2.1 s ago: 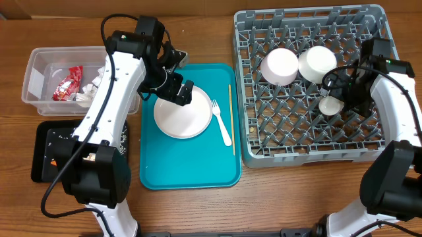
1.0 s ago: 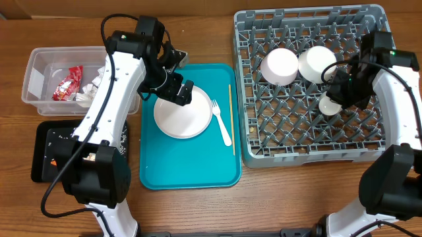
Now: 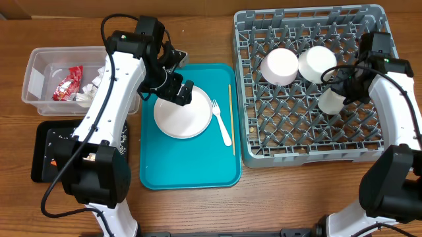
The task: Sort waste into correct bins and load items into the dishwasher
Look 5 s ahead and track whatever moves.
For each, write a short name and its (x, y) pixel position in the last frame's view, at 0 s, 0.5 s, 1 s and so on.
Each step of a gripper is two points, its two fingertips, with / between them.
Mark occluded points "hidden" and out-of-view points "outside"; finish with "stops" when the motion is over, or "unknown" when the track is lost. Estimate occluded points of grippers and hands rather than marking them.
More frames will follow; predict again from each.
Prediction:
robot's left gripper: (161, 92)/(190, 100) (161, 92)/(190, 100) (161, 92)/(190, 100) (161, 92)/(190, 100) (161, 92)/(190, 100) (158, 85)/(187, 94) (163, 91)/(192, 95) (158, 112)/(179, 110) (155, 124)/(174, 121) (153, 124)/(173, 120) (155, 127)/(168, 124)
robot's right gripper: (338, 91)/(340, 91) (334, 95)/(340, 97) (322, 84)/(331, 88) (259, 100)/(268, 101) (229, 134)/(238, 132) (220, 139)/(249, 131) (212, 145)/(240, 138) stops

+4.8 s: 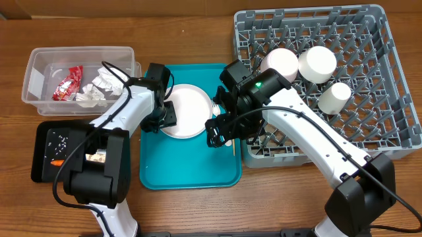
pale pink plate: (185, 111) (186, 111) (189, 114) (187, 111) (183, 111) (183, 117) (192, 125) (195, 126) stops
robot's left gripper: (155, 127)/(169, 123) (158, 126)/(166, 123) (162, 123)/(162, 123) (159, 124)/(160, 124) (151, 109)/(151, 109) (150, 121)/(150, 121) (159, 124)/(159, 124) (162, 124)/(162, 124) stops
robot's right gripper: (210, 145)/(238, 136) (210, 145)/(239, 136) (210, 144)/(239, 136) (210, 144)/(239, 135) (206, 137)/(234, 128) (198, 116)/(226, 107) (209, 108)/(229, 104) (217, 115)/(231, 113) (216, 117)/(234, 114) (216, 118)/(234, 114) (221, 118)/(230, 116)

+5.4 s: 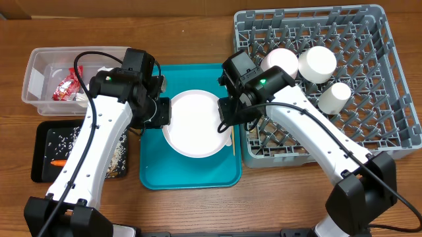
pale pink plate: (196, 124) (198, 122) (199, 121) (240, 92) (287, 69) (318, 78) (320, 85) (318, 88) (317, 92) (316, 96) (314, 95)
robot's left gripper: (164, 122)/(164, 122) (163, 122)/(164, 122) (155, 120)/(181, 117) (153, 117)/(186, 114) stops
robot's right gripper: (222, 119)/(230, 118) (228, 121)/(228, 121) (231, 116)/(231, 116) (262, 88)/(262, 88) (332, 70)/(333, 70) (351, 78)/(352, 78) (354, 89)/(354, 89) (348, 92)/(348, 92) (329, 94)/(337, 96) (306, 87)/(337, 94) (277, 80)/(306, 87)

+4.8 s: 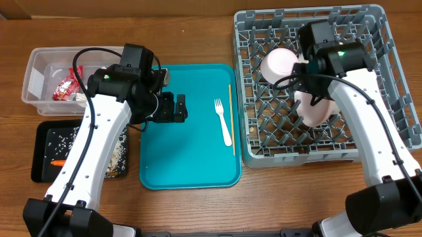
robot's left gripper: (153, 117)/(186, 114) (153, 117)/(186, 114) (153, 117)/(186, 114) (153, 115)/(186, 112) (121, 116)/(157, 118) (107, 102)/(144, 112) stops
robot's right gripper: (296, 84)/(327, 90) (267, 84)/(295, 90) (259, 98)/(286, 102) (224, 120)/(247, 118) (203, 129)/(223, 122) (195, 121)/(215, 114) (194, 121)/(220, 111) (205, 122)/(221, 116) (207, 122)/(222, 116) (208, 121)/(223, 116) (210, 123)/(226, 118)

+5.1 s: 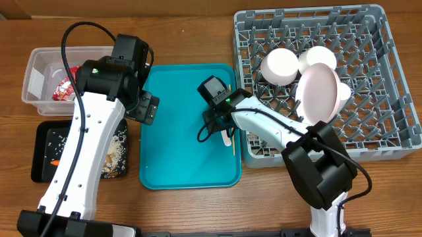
white plastic fork: (222, 122) (222, 122) (222, 122) (220, 116) (219, 110) (222, 101) (244, 100) (266, 100) (272, 106) (267, 115) (266, 117)
robot's right gripper: (211, 123)/(226, 118) (211, 124)/(226, 119) (217, 121)/(223, 119) (219, 121)/(222, 120) (216, 113)/(218, 113) (223, 97)/(226, 96) (266, 84)/(268, 84) (273, 95)/(275, 95) (270, 96)/(278, 95) (266, 95)/(274, 95) (208, 100)/(226, 98)

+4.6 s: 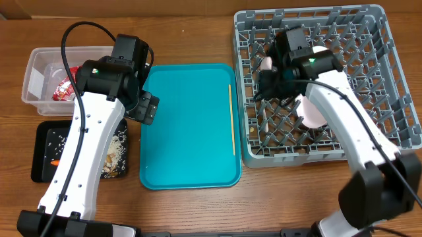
wooden chopstick: (232, 120) (232, 120) (232, 120) (232, 120) (232, 120) (232, 120) (232, 120) (228, 120) (223, 121) stops
robot's right gripper: (259, 89)/(267, 89) (198, 106)/(221, 102) (197, 110)/(223, 108) (208, 116)/(223, 115) (212, 114)/(225, 114) (216, 114)/(232, 113) (218, 114)/(234, 114) (216, 114)/(232, 114) (217, 113)/(231, 114) (217, 114)/(230, 114) (212, 118)/(225, 117)

